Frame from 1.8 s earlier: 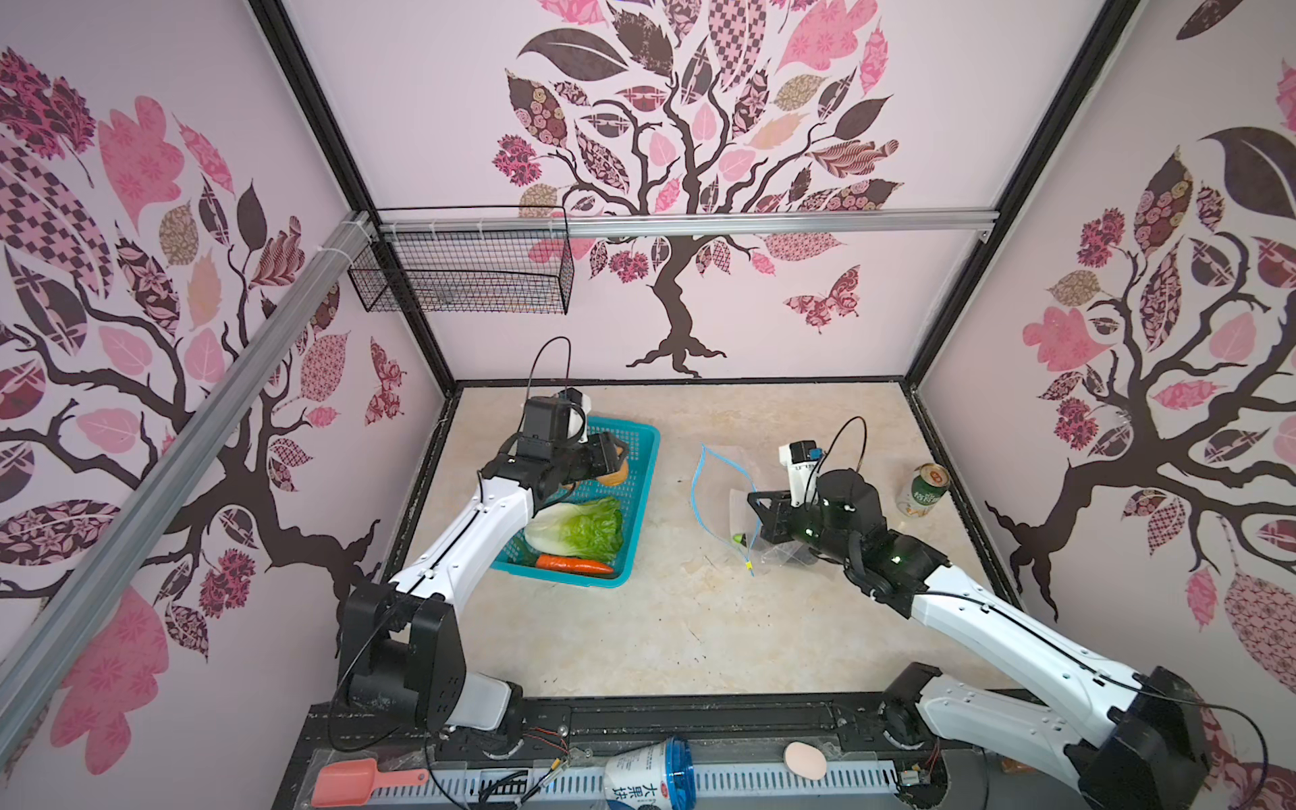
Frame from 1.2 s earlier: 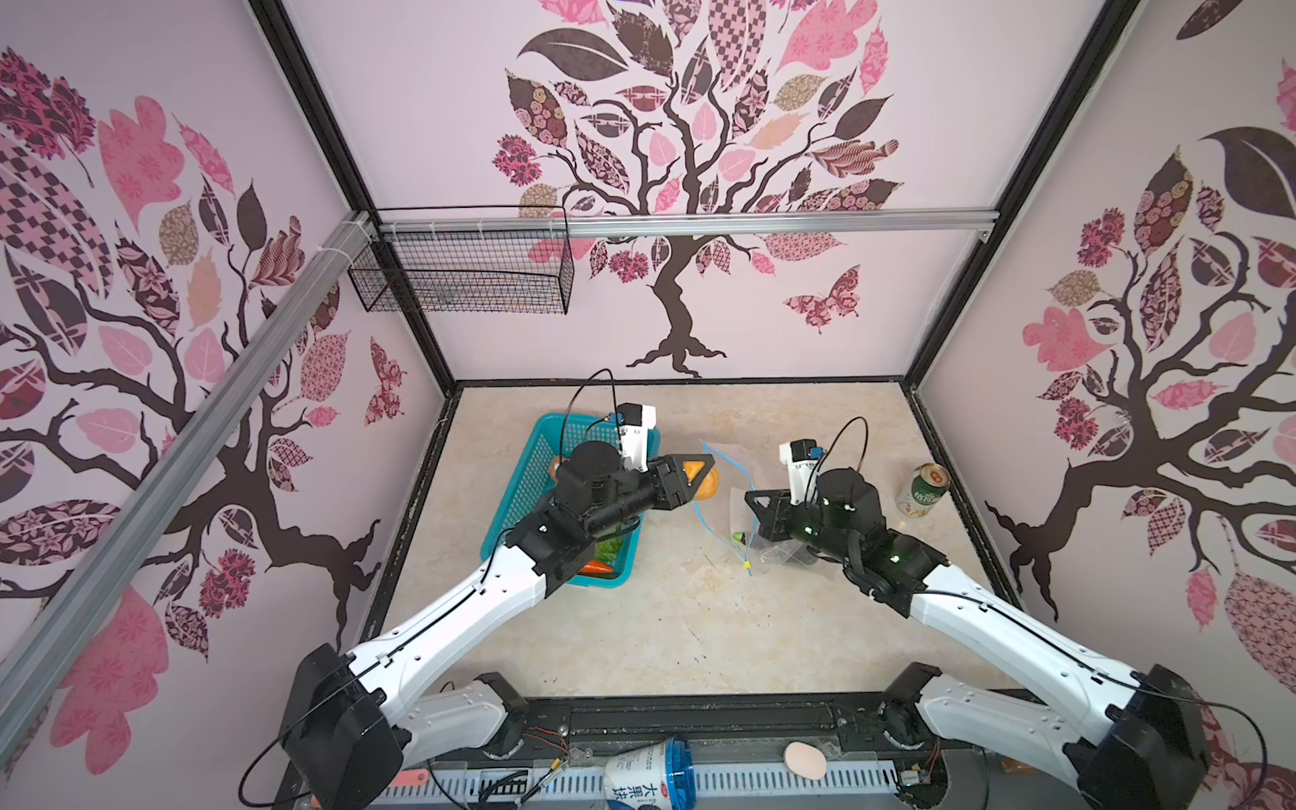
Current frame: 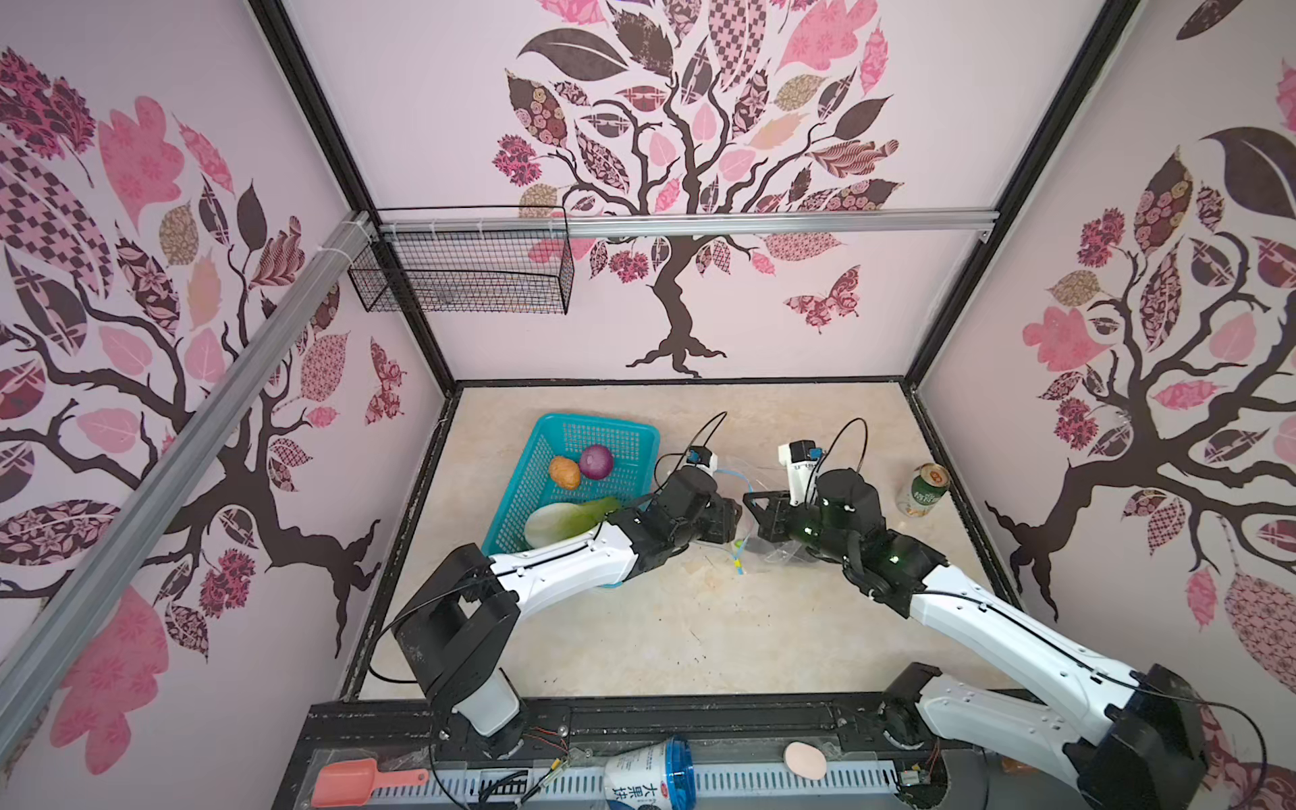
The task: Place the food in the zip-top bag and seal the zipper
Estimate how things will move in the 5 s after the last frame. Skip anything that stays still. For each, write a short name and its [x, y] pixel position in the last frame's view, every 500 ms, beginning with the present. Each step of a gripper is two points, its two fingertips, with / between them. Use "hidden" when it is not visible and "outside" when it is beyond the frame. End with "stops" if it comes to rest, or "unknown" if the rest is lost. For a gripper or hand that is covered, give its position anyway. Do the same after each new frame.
robot's left gripper: [711, 506]/[740, 510] [711, 505]/[750, 510] [672, 463]/[711, 464] [574, 430]/[618, 424] [547, 431]/[585, 428] [548, 449]/[580, 445] [546, 469]/[579, 466] [545, 477]/[582, 473] [552, 472]/[578, 469] [556, 473]/[580, 469] [562, 483]/[596, 480]

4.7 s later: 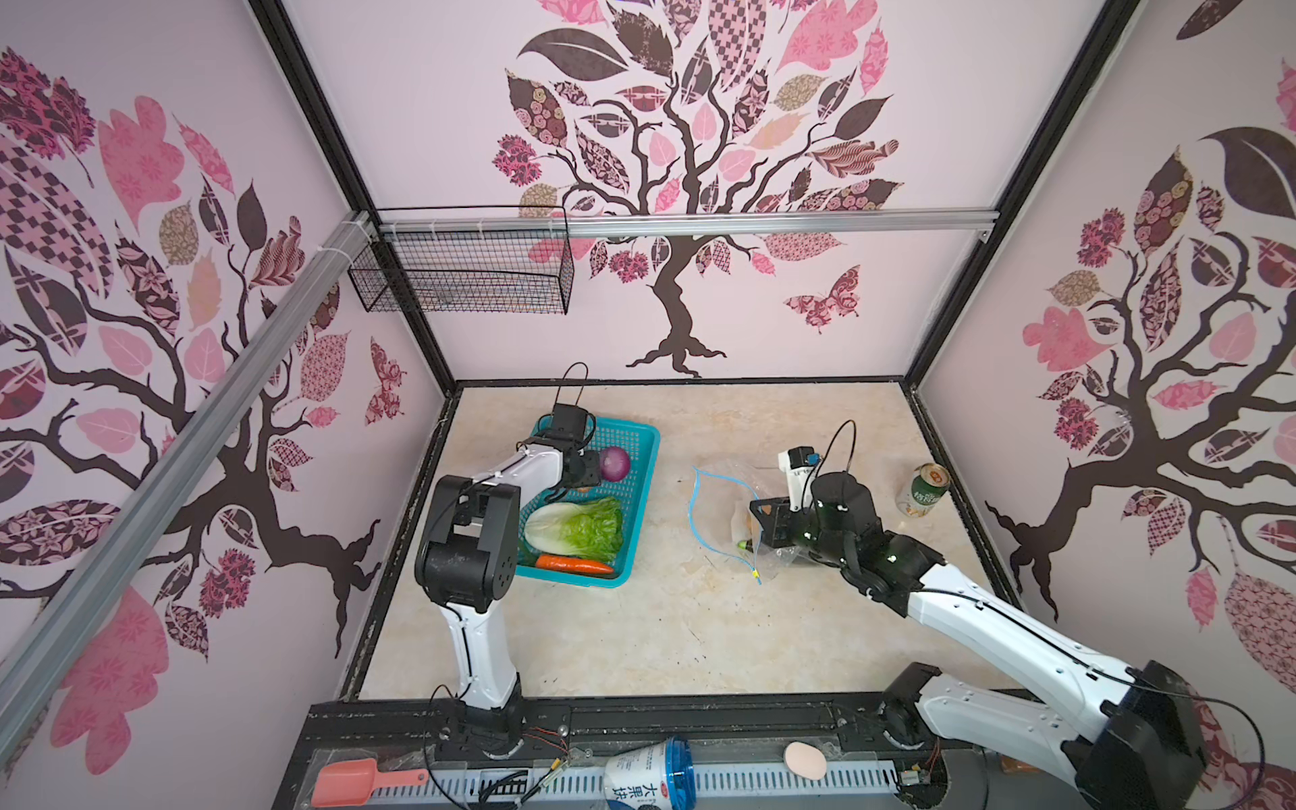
round orange toy potato: hidden hidden hidden hidden [622, 454] [668, 483] [718, 508] [725, 505] [731, 514] [741, 529] [744, 535]
robot's left gripper: [565, 475]/[591, 472] [561, 483]/[595, 479] [563, 469]/[585, 466] [571, 434]/[594, 430] [607, 441]/[627, 438] [682, 497]/[698, 505] [716, 517]/[736, 524] [716, 513]/[738, 517] [709, 523]/[741, 528] [709, 518]/[745, 523] [677, 489]/[716, 493]

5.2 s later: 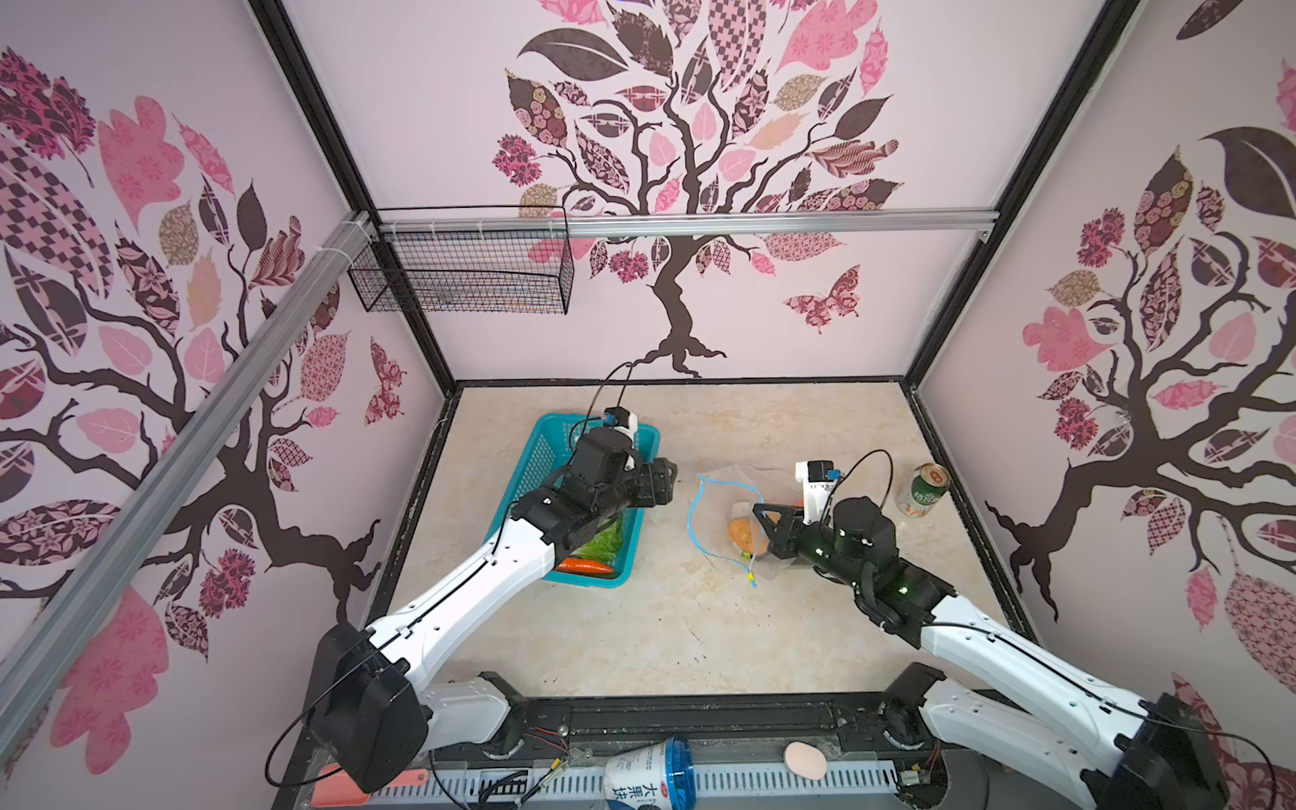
purple onion: hidden [626, 466] [626, 466] hidden hidden hidden [620, 443] [633, 457] [666, 488] [707, 516] [729, 520]
robot's left gripper: [636, 471]/[676, 470] [573, 471]/[614, 462] [593, 448]/[632, 443] [599, 462]/[639, 457] [598, 468]/[637, 466] [604, 464]/[633, 463] [602, 453]/[632, 450] [606, 458]/[637, 454] [645, 493]/[676, 493] [702, 511]/[732, 520] [716, 520]/[746, 531]

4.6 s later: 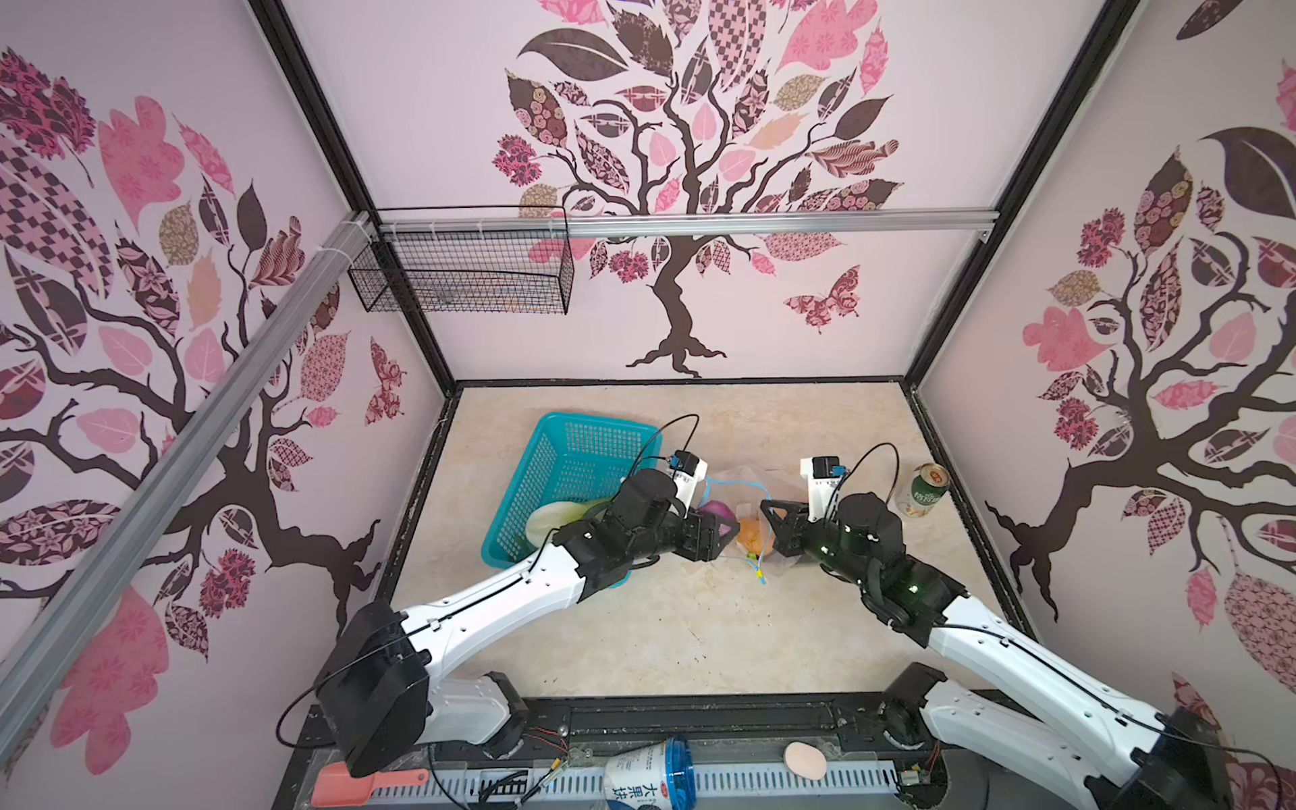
purple onion: [715, 520] [733, 520] [745, 528] [745, 539] [743, 539] [743, 540] [745, 541] [748, 543] stops
green and white cabbage: [575, 529] [575, 529] [575, 529] [575, 529] [575, 528] [576, 527] [582, 518] [589, 503] stops
robot's left gripper: [706, 518]/[736, 528] [721, 515]/[752, 526] [729, 515]/[766, 527] [700, 505]/[742, 515] [592, 520]/[640, 507] [560, 544]/[601, 516] [579, 517]/[619, 492] [586, 487]/[628, 466] [547, 527]/[584, 490] [550, 557]/[570, 511] [559, 559]/[573, 514]

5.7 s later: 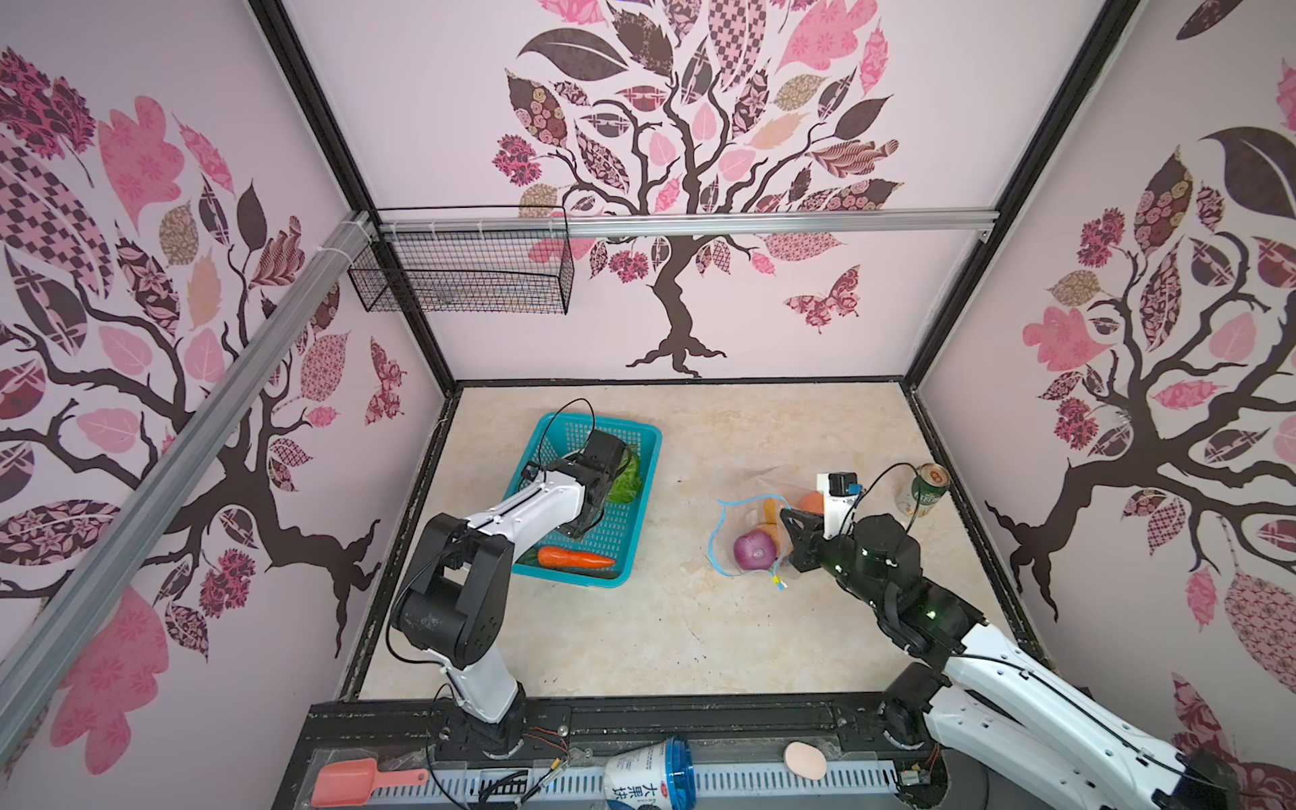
clear zip-top bag with blue zipper: [774, 522] [774, 522] [774, 522] [774, 522] [772, 522] [768, 522] [757, 523] stops
yellow-orange toy food: [810, 506] [810, 506] [810, 506] [810, 506] [808, 506] [804, 509] [792, 517] [770, 529] hidden hidden hidden
round orange toy potato: [770, 514] [770, 514] [770, 514] [770, 514] [770, 514] [767, 517] [758, 521] [737, 525] [745, 528] stops
purple onion: [755, 551] [755, 551] [755, 551] [755, 551] [754, 551] [753, 549] [744, 544] [723, 551] [734, 551] [737, 543] [739, 541]
orange carrot with green leaves: [569, 559] [569, 559] [569, 559] [573, 552] [573, 529] [590, 487] [655, 479] [713, 492] [736, 500] [733, 513] [729, 516]
robot's left gripper: [568, 522]/[591, 483] [554, 533]/[571, 492] [556, 566]/[569, 529] [565, 558]/[572, 542] [565, 537]/[570, 526] [569, 481]/[577, 471] [656, 469]/[667, 468] [718, 478]/[729, 483] [736, 495]/[748, 502] [721, 508]/[734, 514] [701, 496]/[744, 514]
robot's right gripper: [782, 512]/[782, 512] [781, 512]/[782, 512] [781, 512]/[782, 512] [782, 512]/[782, 512] [780, 513]/[781, 513] [773, 510]/[774, 510] [760, 499]/[760, 499] [750, 488]/[751, 488] stops

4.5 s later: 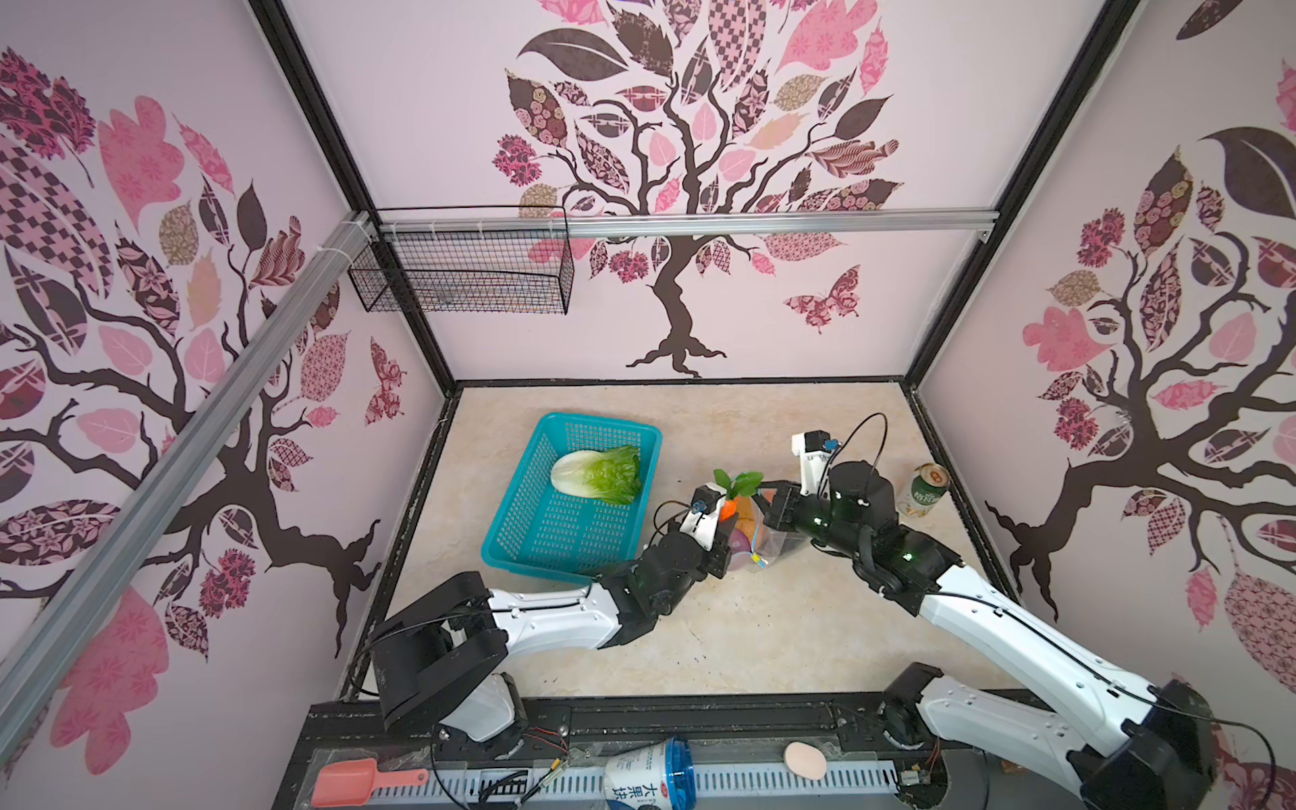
clear zip-top bag with blue zipper: [751, 524] [749, 522] [747, 520] [745, 519] [734, 513] [721, 520] [717, 522] [717, 521] [720, 518] [769, 515] [769, 523]
round orange toy potato: [749, 524] [751, 520] [751, 516] [748, 515] [731, 509] [704, 525] [695, 529] [695, 528] [701, 525] [765, 510] [758, 522]
purple onion: [737, 543] [739, 541] [737, 541] [738, 540] [731, 539] [723, 537] [724, 535] [725, 538] [730, 543] [806, 544] [800, 548]
orange carrot with green leaves: [733, 514] [729, 516] [729, 519] [729, 516] [727, 495] [727, 482] [731, 481] [720, 506] [707, 539] [775, 544] [766, 546]
dark eggplant: [772, 547] [772, 545] [772, 543] [772, 543] hidden [701, 569] [702, 569] [703, 571] [708, 573] [787, 568] [787, 572]
robot's left gripper: [721, 508]/[735, 516] [697, 494]/[742, 512] [659, 513]/[697, 518] [693, 543]/[700, 544] [696, 490]/[697, 490] [702, 470]/[703, 470] [690, 472]/[691, 472] [698, 477]/[699, 477] [700, 478]/[701, 479] [712, 487]/[713, 488] [685, 506]/[718, 512]
robot's right gripper: [749, 487]/[749, 487] [754, 485]/[755, 485] [758, 484]/[758, 485] [760, 486]/[761, 486] [767, 483]/[767, 483] [770, 479]/[770, 479] [770, 481]/[770, 480] [769, 485]/[770, 484] [765, 486]/[766, 486] [798, 460]/[799, 460] [779, 485]/[779, 485]

